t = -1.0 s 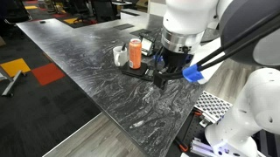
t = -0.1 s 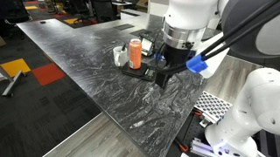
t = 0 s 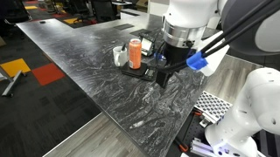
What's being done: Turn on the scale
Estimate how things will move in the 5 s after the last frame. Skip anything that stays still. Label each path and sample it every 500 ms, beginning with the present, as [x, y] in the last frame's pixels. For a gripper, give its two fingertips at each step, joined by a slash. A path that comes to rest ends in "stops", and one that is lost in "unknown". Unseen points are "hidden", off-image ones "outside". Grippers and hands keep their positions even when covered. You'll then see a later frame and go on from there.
black robot gripper: [162, 86]/[168, 78] [163, 80]/[165, 76] [159, 79]/[160, 77] [154, 76]/[155, 75] [153, 75]/[155, 74] [152, 76]/[153, 74] [150, 76]/[152, 75] [149, 77]/[150, 75] [148, 77]/[149, 76] [147, 77]/[148, 76] [145, 77]/[147, 76]

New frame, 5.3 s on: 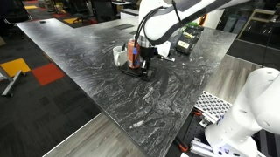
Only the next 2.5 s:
orange drink can: [134, 54] [132, 53] [131, 54] [129, 53] stops

